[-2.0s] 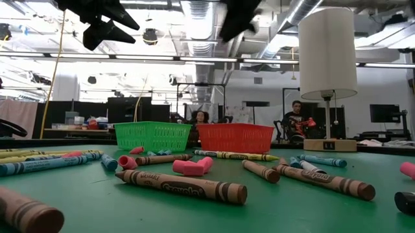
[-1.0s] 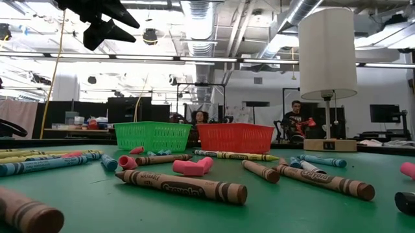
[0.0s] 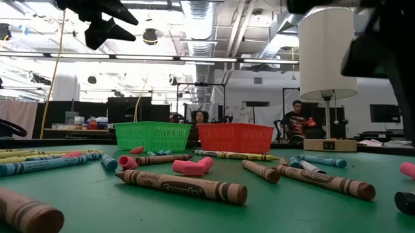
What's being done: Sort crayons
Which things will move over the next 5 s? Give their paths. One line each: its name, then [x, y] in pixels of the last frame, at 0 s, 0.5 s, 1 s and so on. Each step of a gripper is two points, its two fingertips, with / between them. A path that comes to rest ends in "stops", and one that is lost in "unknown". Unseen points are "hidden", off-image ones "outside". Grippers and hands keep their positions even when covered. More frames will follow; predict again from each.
gray crayon: [410, 205] [410, 205] [411, 197] [407, 154] [403, 110] [285, 60] [212, 75] [182, 93] [175, 110] hidden hidden
robot's left gripper: [134, 38]/[137, 23] [134, 40]/[138, 25] [133, 42]/[137, 27] [132, 44]/[135, 30] stops
robot's right gripper: outside outside outside outside outside [257, 62]/[257, 62] [192, 74]/[192, 74] [173, 93]/[173, 93] [167, 111]/[168, 111] [173, 114]/[177, 116] [188, 76]/[192, 79]

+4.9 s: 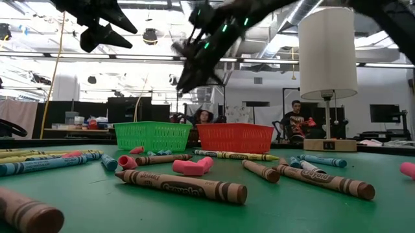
gray crayon: hidden hidden hidden hidden hidden hidden hidden hidden [230, 107] [212, 98] [195, 88]
robot's right gripper: [178, 88]/[182, 90] [238, 46]/[241, 50] [245, 91]/[253, 98] [242, 119]/[250, 124] [239, 145]/[247, 145] [240, 152]/[249, 152] [243, 160]/[250, 160] [248, 160]/[248, 160] [240, 127]/[240, 127] [205, 96]/[205, 96] [194, 84]/[194, 84]

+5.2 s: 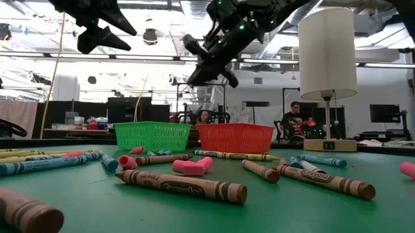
gray crayon: [191, 85] [180, 100] [176, 116] [180, 117] hidden hidden hidden hidden hidden hidden hidden
robot's left gripper: [130, 48]/[135, 34] [130, 47]/[135, 33] [131, 46]/[136, 31] [131, 46]/[136, 32] [131, 46]/[136, 32] [131, 46]/[136, 32] [129, 49]/[134, 36] [124, 54]/[130, 40] [122, 56]/[127, 44] stops
robot's right gripper: [190, 84]/[190, 84] [178, 100]/[178, 100] [179, 113]/[179, 113] [182, 118]/[183, 118] [174, 115]/[179, 118] [206, 40]/[210, 45] [238, 61]/[244, 65] [199, 109]/[211, 113] [201, 144]/[213, 143] [206, 148]/[216, 147] [214, 154]/[217, 153]

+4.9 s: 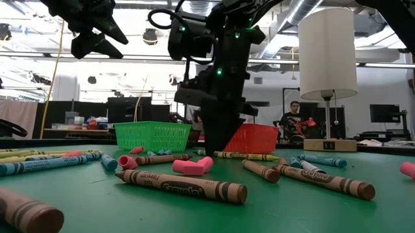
gray crayon: [211, 154] [202, 135] [194, 117] [185, 102] [178, 108] [178, 117] hidden hidden hidden hidden hidden
robot's left gripper: [122, 56]/[127, 42] [122, 56]/[127, 42] [122, 56]/[127, 42] [122, 56]/[128, 43] [122, 57]/[129, 44] [123, 57]/[129, 45] [123, 57]/[129, 45] [114, 63]/[118, 50] [85, 90]/[86, 74] [56, 104]/[59, 93] [56, 131]/[61, 127]
robot's right gripper: [212, 154]/[218, 153] [211, 146]/[211, 146] [190, 106]/[190, 106] [181, 99]/[181, 99] [178, 109]/[178, 109] [175, 116]/[176, 116] [174, 111]/[178, 113] [203, 37]/[206, 41] outside [235, 17]/[236, 20] [233, 12]/[234, 15]

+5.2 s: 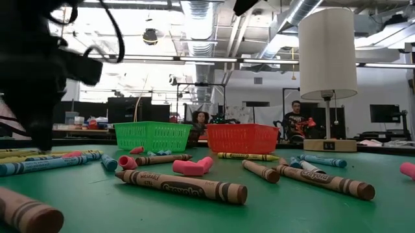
yellow crayon: [31, 154] [34, 154] [69, 117] [121, 63] hidden hidden hidden hidden [200, 44] [208, 73] [216, 103]
robot's left gripper: [46, 148]/[49, 148] [37, 158]/[38, 158] [75, 117]/[75, 117] [139, 17]/[139, 16] outside outside outside outside outside outside [147, 0]/outside
robot's right gripper: [236, 12]/[237, 15] [238, 11]/[239, 14] outside outside outside outside outside outside [208, 55]/[208, 55] [222, 113]/[222, 113] [225, 129]/[229, 129]

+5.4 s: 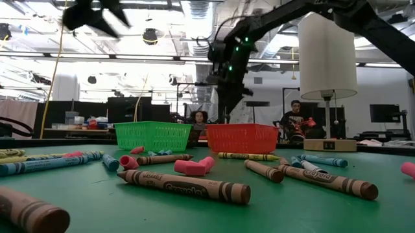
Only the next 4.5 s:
robot's left gripper: [119, 40]/[128, 29] [37, 72]/[51, 68] outside/[2, 103] outside outside outside [62, 93]/[62, 93] outside outside outside
robot's right gripper: [221, 111]/[227, 112] [216, 71]/[222, 74] [219, 63]/[224, 65] [217, 62]/[222, 65] [217, 62]/[222, 65] [217, 62]/[222, 65] [216, 24]/[220, 30] outside outside outside

